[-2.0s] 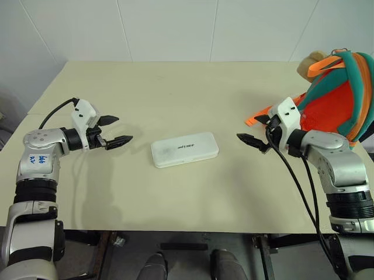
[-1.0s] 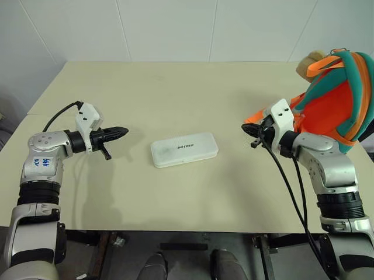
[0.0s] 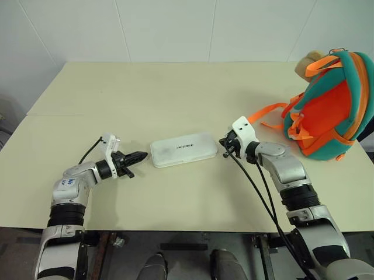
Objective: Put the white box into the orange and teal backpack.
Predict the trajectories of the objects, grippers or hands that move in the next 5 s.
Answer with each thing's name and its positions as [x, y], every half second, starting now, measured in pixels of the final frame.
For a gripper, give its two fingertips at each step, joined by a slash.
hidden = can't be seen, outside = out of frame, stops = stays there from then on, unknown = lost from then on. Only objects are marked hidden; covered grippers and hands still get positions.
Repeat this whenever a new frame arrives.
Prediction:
white plastic box: [185, 149] [183, 150] [185, 154] [192, 165] [198, 171] [198, 170] [198, 170] [198, 170] [199, 170] [199, 173] [201, 175]
left gripper: [147, 153]/[147, 155] [149, 153]/[149, 155] [151, 155]/[151, 157] [157, 162]/[157, 165] [162, 174]/[162, 177] [164, 181]/[164, 184] [153, 165]/[153, 167] [161, 161]/[161, 163] [165, 161]/[165, 163] [163, 168]/[163, 170] [164, 175]/[164, 178]
right gripper: [220, 140]/[219, 142] [214, 140]/[214, 141] [217, 146]/[216, 148] [227, 164]/[226, 166] [234, 173]/[234, 175] [235, 179]/[235, 180] [235, 175]/[235, 177] [234, 174]/[234, 176] [234, 174]/[234, 176] stops

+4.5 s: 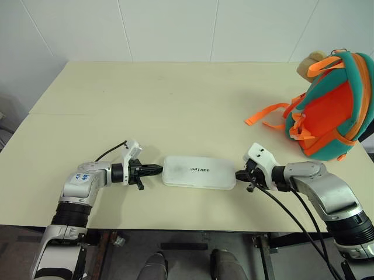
white plastic box: [199, 173] [201, 175] [203, 178] [203, 178] [203, 178] [203, 178] [203, 178] [207, 178] stops
left gripper: [163, 168]/[163, 170] [164, 175]/[164, 178] [165, 183]/[165, 185] [160, 178]/[160, 180] [159, 166]/[156, 169] [160, 165]/[155, 173] [165, 165]/[160, 178] [175, 164]/[171, 178] [187, 167]/[181, 180] [189, 172]/[184, 180] [190, 171]/[186, 178]
right gripper: [235, 174]/[235, 176] [237, 175]/[237, 177] [238, 176]/[238, 178] [244, 172]/[244, 174] [256, 162]/[249, 172] [261, 156]/[249, 173] [259, 155]/[246, 173] [256, 156]/[244, 174] [253, 156]/[242, 174] [253, 156]/[241, 173] [256, 150]/[243, 167]

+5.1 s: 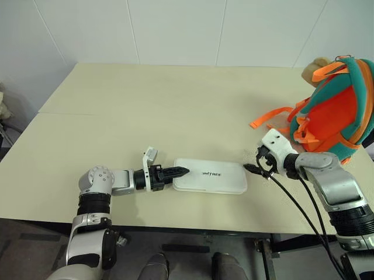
white plastic box: [210, 176] [209, 169] [208, 161] [199, 152] [172, 128] [145, 105] [139, 97] [136, 82] [132, 79] [150, 89] [167, 96]
orange and teal backpack: [333, 107] [333, 107] [333, 107] [324, 107] [284, 109] [243, 112] [229, 127] [238, 125] [238, 125] [239, 124] [241, 124]
tan plush zipper charm: [311, 66] [311, 66] [311, 66] [302, 67] [252, 73] [203, 78] [187, 123] [209, 129] [207, 128] [208, 126] [209, 124]
left gripper: [190, 170]/[186, 177] [188, 164]/[184, 171] [186, 157]/[183, 165] [178, 148]/[176, 156] [153, 127]/[151, 134] [128, 105]/[127, 111] [124, 97]/[122, 104] [113, 86]/[112, 92] [102, 85]/[100, 90] [121, 92]/[118, 88] [141, 97]/[136, 84]
right gripper: [257, 148]/[243, 166] [280, 122]/[264, 137] [304, 96]/[284, 108] [310, 79]/[291, 89] [266, 81]/[254, 86] [221, 83]/[216, 83] [210, 149]/[207, 150] [238, 150]/[236, 151] [237, 148]/[234, 149] stops

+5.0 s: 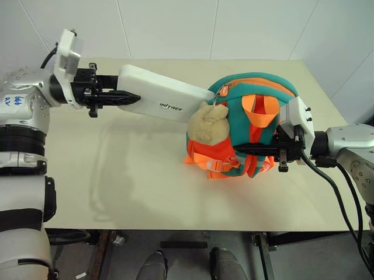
white plastic box: [167, 96] [186, 103] [199, 107] [179, 87] [200, 108] hidden hidden hidden hidden hidden hidden
orange and teal backpack: [241, 124] [251, 126] [257, 126] [237, 124] [231, 124] stops
tan plush zipper charm: [209, 124] [214, 119] [216, 117] [207, 120] [193, 119] [192, 113] [193, 107] [197, 116] [198, 116] [202, 120] [189, 100]
left gripper: [141, 97]/[136, 84] [168, 104]/[165, 90] [186, 107]/[183, 93] [160, 87]/[157, 72] [186, 109]/[187, 94] [195, 118]/[196, 96] [195, 122]/[195, 89] [181, 128]/[176, 99] [187, 136]/[183, 105] [189, 136]/[185, 111] [174, 106]/[173, 97]
right gripper: [236, 146]/[233, 148] [233, 145]/[230, 146] [230, 144]/[227, 145] [225, 142]/[222, 143] [224, 141]/[221, 142] [224, 141]/[221, 142] [223, 141]/[220, 142] [225, 140]/[222, 141] [224, 139]/[221, 140] [224, 139]/[221, 140] [221, 141]/[219, 142]

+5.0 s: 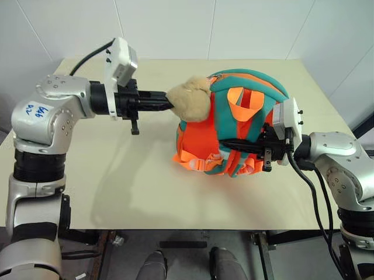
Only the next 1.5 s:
tan plush zipper charm: [189, 100] [164, 111] [155, 137] [164, 136]
left gripper: [174, 106]/[173, 97] [150, 114]/[149, 108] [147, 135]/[146, 132] [158, 136]/[157, 132]

